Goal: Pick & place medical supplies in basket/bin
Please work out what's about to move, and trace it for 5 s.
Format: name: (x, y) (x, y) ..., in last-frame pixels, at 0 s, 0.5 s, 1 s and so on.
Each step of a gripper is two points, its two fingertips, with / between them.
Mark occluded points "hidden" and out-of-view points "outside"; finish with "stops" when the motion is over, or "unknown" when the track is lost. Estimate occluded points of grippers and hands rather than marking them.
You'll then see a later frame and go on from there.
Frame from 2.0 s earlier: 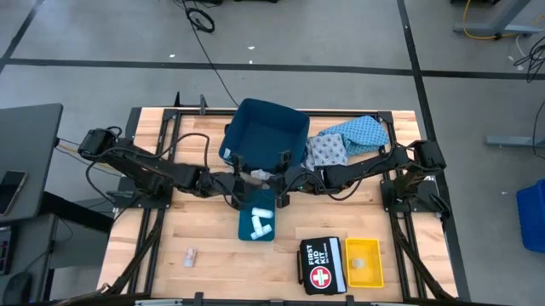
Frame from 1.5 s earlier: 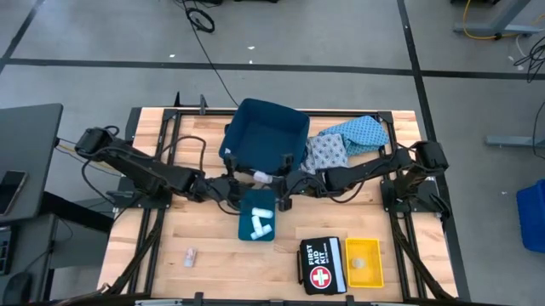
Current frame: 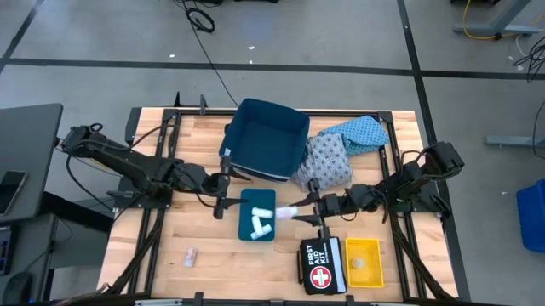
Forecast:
wrapped beige bandage roll: (287, 212) (316, 229) (340, 243) (357, 256) (358, 253) (358, 251) (358, 250) stops
robot's right gripper: (292, 218)/(290, 209) (324, 236)/(321, 227) (346, 245)/(342, 238) (362, 259)/(357, 252) (364, 256)/(360, 249) (363, 255)/(359, 248) (362, 253)/(359, 247) (360, 251)/(358, 240) (361, 255)/(359, 247) (353, 239)/(351, 228) (328, 238)/(324, 226)

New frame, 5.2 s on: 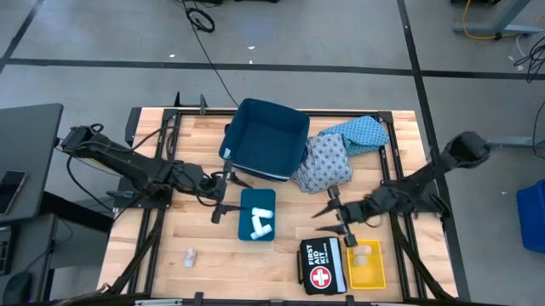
robot's left gripper: (252, 188)/(248, 207) (233, 205)/(228, 220) (213, 217)/(211, 232) (206, 230)/(210, 242) (202, 253)/(207, 264) (193, 249)/(200, 260) (184, 251)/(193, 261) (183, 251)/(193, 260) (185, 253)/(195, 262) (187, 256)/(192, 260) (209, 241)/(212, 247)
robot's right gripper: (316, 230)/(312, 219) (306, 225)/(302, 214) (307, 225)/(303, 213) (305, 223)/(302, 212) stops

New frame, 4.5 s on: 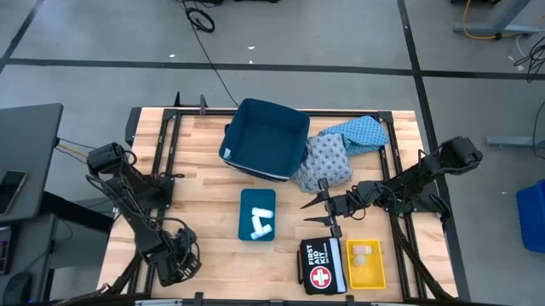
wrapped beige bandage roll: hidden hidden (250, 226) (268, 213) (284, 199) (286, 189) (288, 186) stops
robot's left gripper: (187, 256)/(192, 260) (209, 241)/(212, 247) (241, 222)/(243, 230) (279, 213)/(278, 222) (287, 193)/(286, 201) (288, 184)/(287, 192) (289, 182)/(288, 190) stops
robot's right gripper: (304, 220)/(301, 209) (304, 220)/(301, 209) (304, 220)/(301, 209) (303, 218)/(300, 207) (299, 203)/(299, 192) (295, 196)/(296, 179) (289, 196)/(289, 179) (288, 193)/(289, 175) (286, 193)/(287, 178) (286, 189)/(286, 180) (286, 189)/(286, 180)

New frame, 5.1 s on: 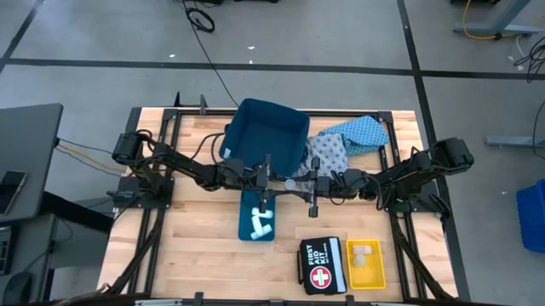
robot's left gripper: (292, 183)/(292, 191) (292, 185)/(290, 198) (290, 191)/(285, 214) stops
robot's right gripper: (286, 189)/(286, 180) (286, 190)/(286, 181) (286, 193)/(287, 184) (299, 211)/(298, 202) (327, 228)/(325, 220) (352, 256)/(352, 248) (366, 273)/(366, 266) (365, 280)/(365, 272) (364, 282)/(364, 274) stops

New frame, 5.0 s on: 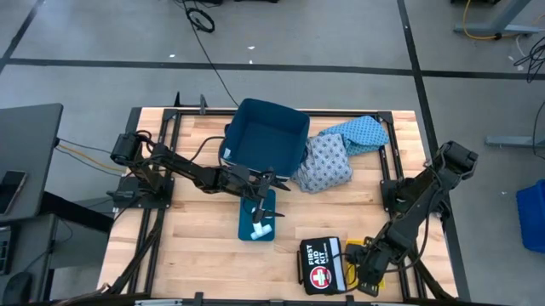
robot's left gripper: (290, 191)/(284, 215) (283, 183)/(279, 208) (253, 172)/(252, 197) (231, 170)/(231, 192) (224, 173)/(225, 194) stops
robot's right gripper: (361, 282)/(362, 272) (334, 275)/(332, 265) (301, 247)/(299, 236) (290, 232)/(289, 220) (287, 210)/(289, 197) (293, 178)/(300, 166) (296, 186)/(302, 173) (319, 195)/(322, 183) (326, 184)/(329, 172) (347, 177)/(353, 165) (346, 176)/(354, 166)

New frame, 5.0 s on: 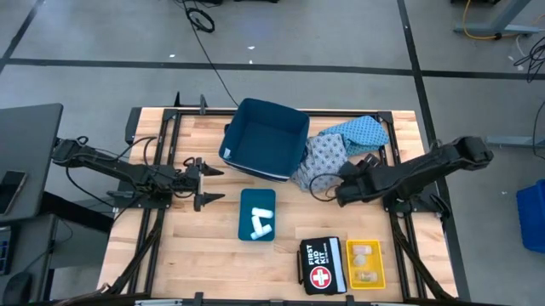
grey patterned gown: (323, 162) (322, 163) (322, 163) (321, 163) (308, 164) (302, 167) (301, 170) (305, 168) (306, 176) (304, 191) (302, 191)
dark teal basket: (265, 139) (265, 139) (265, 139) (265, 139) (255, 137) (251, 137) stops
robot's right gripper: (346, 176)/(354, 166) (344, 171)/(354, 163) (342, 162)/(353, 156) (336, 162)/(345, 157) (321, 168)/(329, 163) (319, 171)/(320, 170) (315, 176)/(316, 176) (321, 165)/(321, 164) (321, 184)/(321, 184) (317, 205)/(318, 202) (316, 213)/(316, 198)

